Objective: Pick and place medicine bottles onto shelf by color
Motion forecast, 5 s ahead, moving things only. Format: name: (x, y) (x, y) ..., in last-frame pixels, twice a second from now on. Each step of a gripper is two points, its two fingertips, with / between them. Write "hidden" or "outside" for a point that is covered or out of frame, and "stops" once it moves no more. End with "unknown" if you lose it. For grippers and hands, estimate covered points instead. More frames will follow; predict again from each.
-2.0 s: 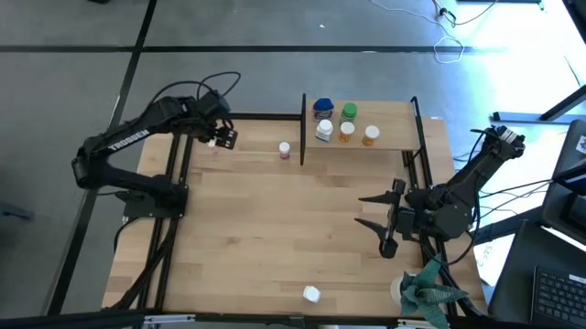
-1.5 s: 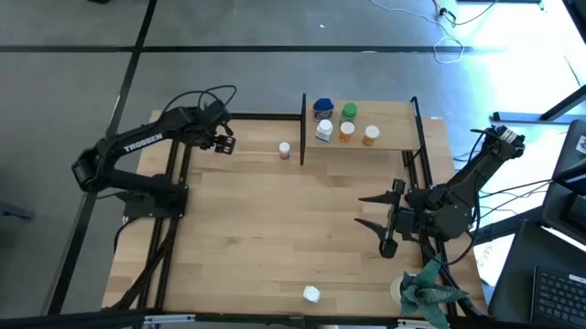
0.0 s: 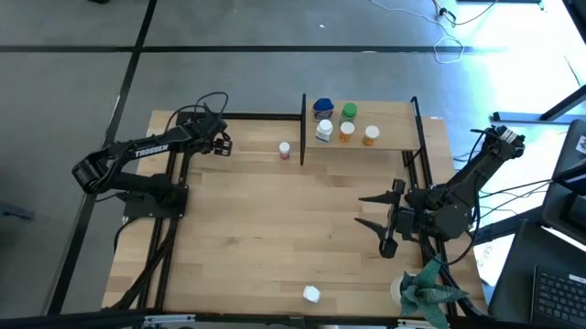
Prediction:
small pale pink bottle with white cap: hidden hidden hidden hidden hidden (300, 154) (312, 176) (316, 183) stops
robot's left gripper: (206, 143)/(218, 146) (210, 143)/(218, 145) (215, 145)/(219, 146) (236, 148)/(240, 150) (257, 142)/(261, 145) (296, 144)/(298, 150) (317, 176)/(316, 182) stops
robot's right gripper: (355, 219)/(359, 200) (355, 219)/(359, 200) (355, 219)/(359, 200) (356, 214)/(360, 196) (357, 211)/(362, 192) (357, 210)/(362, 191) (344, 206)/(347, 188) (327, 199)/(330, 182) (316, 192)/(319, 176) (315, 190)/(318, 176) (316, 187)/(317, 179)

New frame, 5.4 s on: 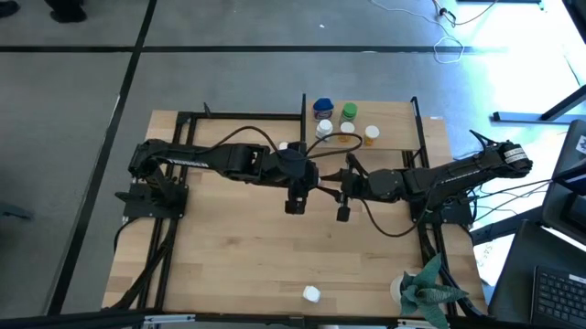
small pale pink bottle with white cap: (316, 183) (316, 183) (316, 182) (317, 181) (321, 175) (341, 157) (364, 151) (388, 144) (399, 140) stops
robot's left gripper: (318, 175)/(318, 185) (318, 175)/(318, 185) (319, 174)/(318, 185) (318, 169)/(319, 182) (315, 162)/(316, 176) (300, 161)/(300, 175) (292, 163)/(293, 176) stops
robot's right gripper: (316, 187)/(317, 180) (316, 187)/(317, 180) (316, 187)/(317, 180) (316, 184)/(318, 177) (317, 183)/(318, 176) (341, 158)/(345, 152) (379, 141)/(385, 136) (393, 140)/(399, 137) (393, 143)/(399, 142) stops

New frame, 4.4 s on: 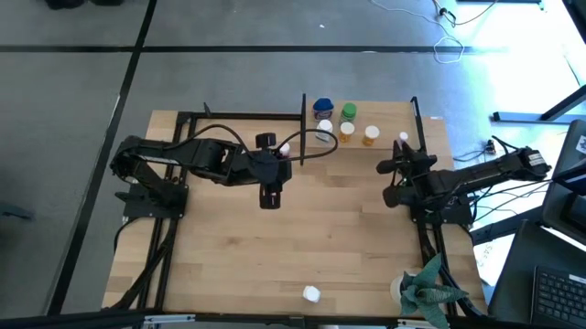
robot's right gripper: (396, 141)/(401, 140) (394, 144)/(400, 144) (395, 145)/(401, 144) (399, 141)/(405, 141) (402, 139)/(407, 140) (401, 139)/(408, 140) (400, 140)/(407, 140) (398, 140)/(409, 140) (395, 136)/(407, 136) (397, 134)/(408, 134) (401, 132)/(412, 132)

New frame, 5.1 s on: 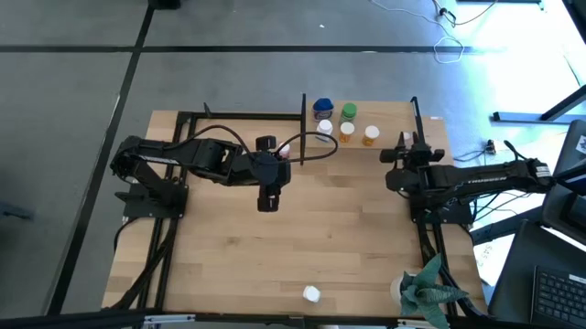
robot's left gripper: (289, 168)/(290, 181) (289, 168)/(290, 181) (286, 168)/(286, 181) (277, 155)/(279, 167) (278, 148)/(279, 159) (278, 142)/(278, 151) (279, 141)/(278, 150) (282, 147)/(281, 156) stops
robot's right gripper: (402, 132)/(413, 132) (404, 128)/(416, 128) (409, 121)/(422, 121) (388, 128)/(400, 121) (376, 157)/(384, 146) (372, 183)/(378, 172) (373, 180)/(379, 169) (366, 204)/(368, 191) stops

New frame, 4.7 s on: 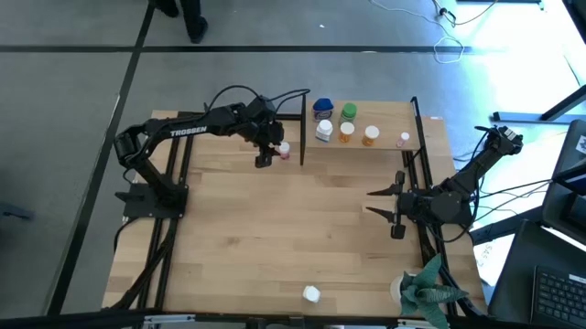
white-capped bottle with magenta label: (285, 151) (285, 151) (285, 151) (285, 151) (285, 151) (285, 151) (285, 151) (285, 151) (280, 158) (276, 168) (286, 183)
robot's left gripper: (281, 146)/(281, 155) (280, 144)/(281, 155) (283, 142)/(283, 157) (285, 140)/(285, 155) (286, 138)/(286, 153) (285, 142)/(286, 156) (285, 142)/(286, 155) (285, 147)/(285, 155) (281, 153)/(281, 161) (276, 164)/(276, 173) (292, 189)/(290, 199)

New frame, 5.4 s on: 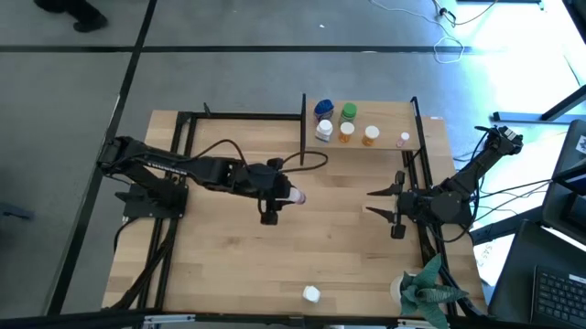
white-capped bottle with magenta label: (295, 196) (299, 194) (303, 194) (302, 194) (301, 194) (301, 194) (300, 193) (307, 184) (314, 175) (341, 150) (373, 121)
robot's right gripper: (366, 207)/(367, 195) (364, 213)/(365, 196) (345, 209)/(346, 192) (315, 211)/(316, 193) (300, 206)/(302, 189) (299, 201)/(301, 189) (299, 199)/(301, 187) (299, 199)/(301, 187) (305, 186)/(308, 174) (341, 152)/(348, 140) (378, 119)/(388, 110)

